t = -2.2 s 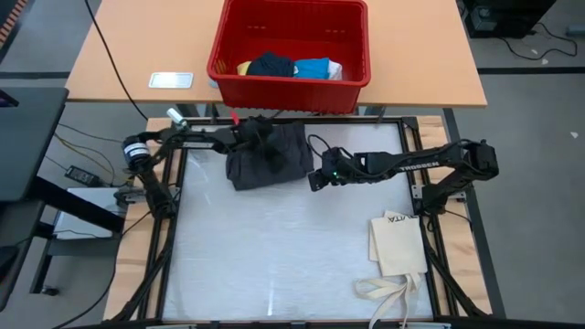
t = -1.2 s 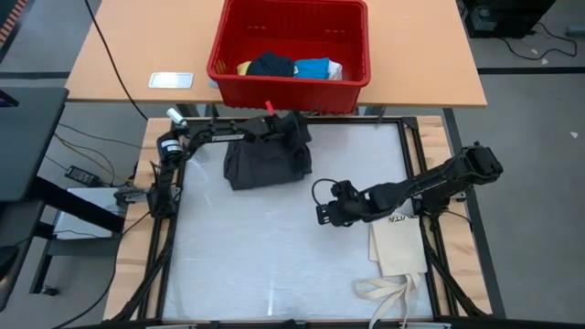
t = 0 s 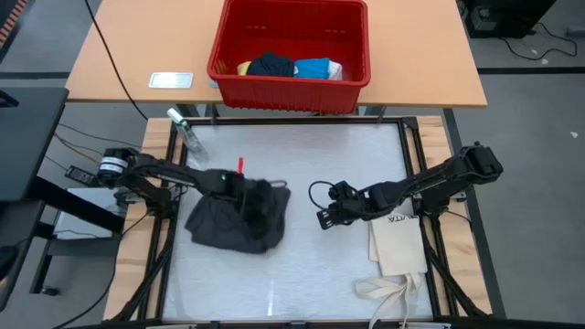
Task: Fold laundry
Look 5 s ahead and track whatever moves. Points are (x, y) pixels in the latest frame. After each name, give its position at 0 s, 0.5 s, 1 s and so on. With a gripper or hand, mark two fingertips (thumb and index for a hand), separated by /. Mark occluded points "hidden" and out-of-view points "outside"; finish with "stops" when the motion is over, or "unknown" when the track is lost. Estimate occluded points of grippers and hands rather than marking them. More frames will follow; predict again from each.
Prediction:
dark gray folded pants: (238, 218) (228, 201) (231, 206) (227, 214) (223, 233) (218, 251) (213, 265) stops
robot's left gripper: (265, 226)/(265, 227) (251, 207)/(251, 207) (259, 203)/(259, 203) (272, 215)/(273, 215) (265, 205)/(270, 213) (238, 233)/(242, 240) (213, 266)/(215, 274) (237, 222)/(241, 231) (245, 94)/(252, 101) (247, 58)/(255, 62) (269, 90)/(275, 95)
robot's right gripper: (327, 210)/(328, 209) (322, 206)/(324, 205) (324, 209)/(325, 208) (327, 209)/(328, 208) (329, 210)/(330, 209) (330, 211)/(331, 210) (330, 213)/(331, 211) (325, 206)/(326, 204) (310, 138)/(310, 138) (320, 68)/(320, 67) (344, 98)/(344, 98)

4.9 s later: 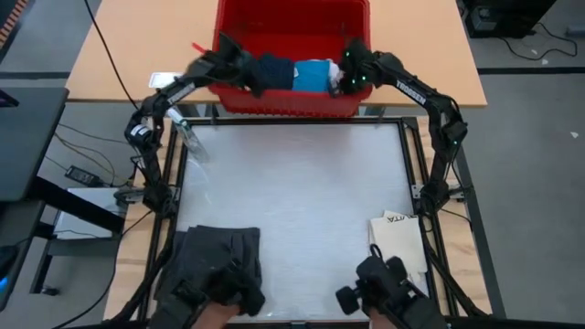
red plastic basket: (291, 56) (294, 66) (294, 70) stops
bright blue garment: (312, 76) (314, 85) (314, 90) (313, 93) (313, 93) (324, 63) (315, 128) (306, 193) (307, 224) (313, 233) (315, 235)
navy garment: (271, 72) (273, 82) (273, 87) stops
white garment: (327, 78) (330, 87) (330, 91) (330, 95) (330, 95) (321, 92) stops
yellow garment: (245, 78) (245, 88) (245, 94) stops
hand on the left: (238, 308)/(229, 294) (257, 322)/(245, 310) (262, 322)/(250, 310) (263, 318)/(252, 307) (257, 318)/(247, 307) outside outside outside outside outside outside
hand on the right: (370, 310)/(381, 300) (376, 301)/(389, 292) (366, 302)/(380, 292) (352, 305)/(367, 293) (357, 293)/(371, 285) outside outside outside outside outside outside
robot's left gripper: (263, 84)/(269, 88) (282, 88)/(287, 93) (291, 105)/(295, 111) (279, 91)/(285, 96) (276, 85)/(282, 90) (267, 59)/(273, 66) (273, 71)/(277, 79) (278, 144)/(284, 151) (276, 170)/(283, 177) (303, 189)/(309, 195) (311, 203)/(316, 208)
robot's right gripper: (340, 93)/(341, 93) (346, 76)/(348, 75) (322, 88)/(328, 84) (318, 97)/(324, 93) (323, 98)/(323, 98) (332, 51)/(332, 51) (347, 138)/(347, 138) (324, 194)/(324, 194) (344, 213)/(345, 211) (355, 222)/(364, 216) (361, 222)/(372, 217)

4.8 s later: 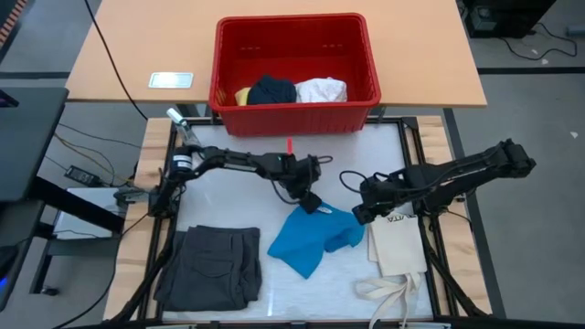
bright blue garment: (314, 235) (315, 235) (306, 221) (306, 221) (306, 221) (305, 220) (303, 195) (315, 150) (315, 215) (311, 220) (306, 226)
robot's left gripper: (307, 200)/(312, 206) (307, 199)/(307, 200) (292, 179)/(298, 184) (294, 184)/(299, 189) (296, 186)/(298, 187) (296, 184)/(298, 185) (296, 161)/(297, 161) (285, 142)/(286, 142) (279, 216)/(280, 217) (277, 216)/(278, 219) (281, 203)/(285, 211)
robot's right gripper: (360, 220)/(371, 215) (361, 219)/(371, 214) (359, 214)/(369, 210) (356, 205)/(367, 204) (348, 194)/(357, 197) (341, 196)/(345, 197) (337, 161)/(337, 161) (345, 154)/(345, 153) (339, 221)/(339, 220) (336, 235)/(339, 231) (339, 217)/(344, 213)

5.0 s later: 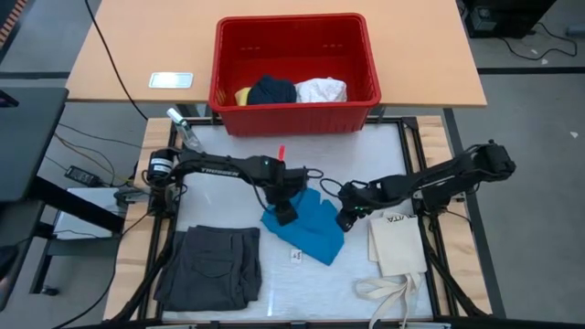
bright blue garment: (306, 226) (311, 231) (316, 233) (321, 234) (329, 221) (334, 210) (334, 210) (324, 215) (327, 212) stops
robot's left gripper: (281, 203)/(285, 211) (289, 208)/(293, 215) (287, 203)/(290, 210) (310, 208)/(312, 216) (299, 224)/(300, 232) (292, 211)/(294, 218) (323, 205)/(325, 212) (303, 213)/(305, 219) (313, 195)/(316, 203) (314, 209)/(316, 215) (296, 212)/(297, 220)
robot's right gripper: (339, 217)/(344, 213) (344, 235)/(344, 234) (358, 242)/(360, 241) (333, 215)/(336, 213) (335, 204)/(336, 203) (341, 187)/(343, 186) (342, 190)/(342, 190) (345, 195)/(346, 195) (347, 191)/(347, 191) stops

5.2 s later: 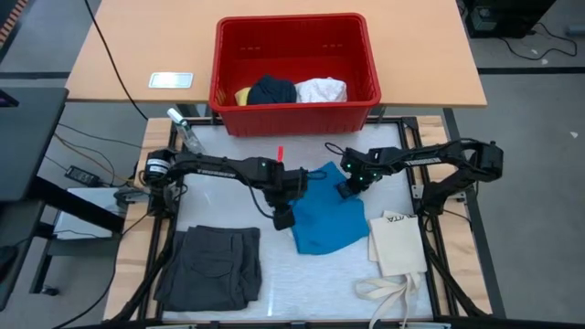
bright blue garment: (327, 210) (326, 210) (326, 210) (325, 209) (324, 208) (312, 199) (312, 196) (315, 206) (316, 210) stops
robot's left gripper: (284, 206)/(286, 214) (277, 198)/(281, 204) (276, 196)/(280, 201) (275, 193)/(282, 200) (280, 190)/(282, 192) (274, 167)/(274, 167) (277, 182)/(277, 182) (280, 208)/(280, 210) (282, 204)/(282, 213) (291, 199)/(292, 208) (281, 205)/(284, 213)
robot's right gripper: (348, 192)/(349, 191) (353, 184)/(357, 182) (337, 177)/(344, 173) (333, 170)/(340, 166) (331, 169)/(334, 167) (333, 151)/(333, 151) (340, 182)/(340, 182) (348, 210)/(348, 209) (343, 219)/(344, 214) (340, 223)/(342, 219) (345, 225)/(347, 221)

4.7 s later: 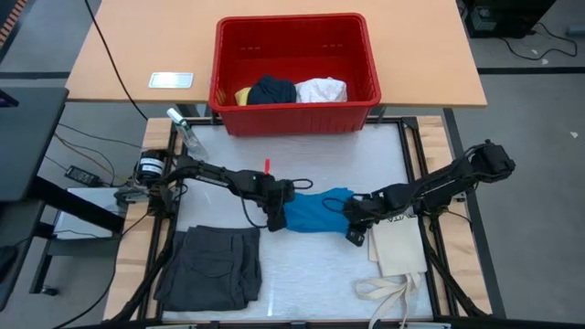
bright blue garment: (317, 210) (312, 212) (311, 212) (308, 210) (307, 209) (308, 218) (307, 218) (309, 214) stops
robot's left gripper: (279, 205)/(281, 213) (289, 196)/(292, 204) (278, 194)/(282, 201) (282, 180)/(286, 187) (279, 217)/(280, 225) (279, 209)/(281, 217) (298, 197)/(301, 205) (303, 228)/(305, 235) (302, 212)/(306, 219) (292, 213)/(295, 220) (294, 211)/(298, 217)
robot's right gripper: (349, 231)/(351, 227) (335, 203)/(338, 200) (345, 201)/(348, 199) (331, 197)/(333, 194) (337, 209)/(339, 207) (331, 207)/(333, 205) (327, 208)/(328, 206) (331, 201)/(332, 200) (329, 213)/(330, 211) (331, 229)/(333, 224) (326, 231)/(330, 222)

